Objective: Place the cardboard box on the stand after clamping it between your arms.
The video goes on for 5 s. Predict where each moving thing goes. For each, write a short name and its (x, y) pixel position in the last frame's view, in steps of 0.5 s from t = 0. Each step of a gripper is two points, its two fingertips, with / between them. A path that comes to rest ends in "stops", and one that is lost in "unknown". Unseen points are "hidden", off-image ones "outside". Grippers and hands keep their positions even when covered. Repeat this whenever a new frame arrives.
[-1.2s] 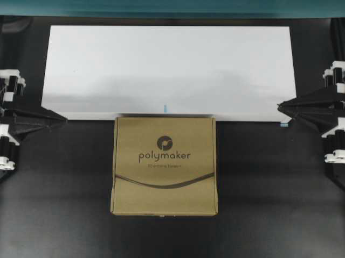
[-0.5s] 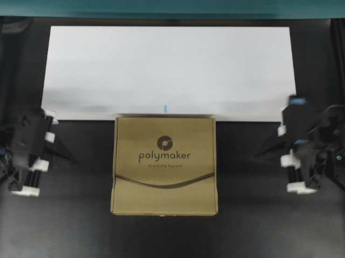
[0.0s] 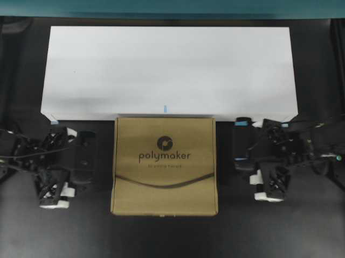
brown cardboard box: (164, 166) (165, 167) (166, 167) (167, 167) (166, 152) (165, 137) (167, 107) (168, 80) (167, 70) stops
robot's left gripper: (95, 165)/(92, 187) (112, 166)/(109, 200) (125, 170)/(122, 204) (128, 171)/(125, 204) (121, 161)/(118, 199) (120, 136)/(117, 175) (124, 106)/(123, 144) (125, 80)/(127, 115) (120, 61)/(125, 94) (118, 59)/(124, 91) (97, 68)/(103, 100)
robot's right gripper: (234, 181)/(233, 166) (221, 198)/(219, 165) (207, 200)/(205, 167) (208, 200)/(206, 167) (216, 196)/(213, 158) (217, 182)/(214, 143) (212, 146)/(210, 109) (208, 119)/(207, 83) (203, 107)/(204, 73) (208, 98)/(210, 66) (222, 90)/(226, 57)

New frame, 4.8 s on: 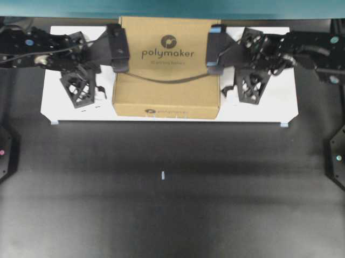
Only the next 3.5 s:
robot's left gripper: (110, 65)/(116, 97) (83, 62)/(91, 96) (59, 79)/(63, 116) (49, 109)/(44, 147) stops
robot's right gripper: (213, 96)/(215, 63) (237, 92)/(245, 59) (260, 105)/(269, 69) (292, 141)/(290, 101) (303, 141)/(300, 101) (302, 141)/(299, 102) stops

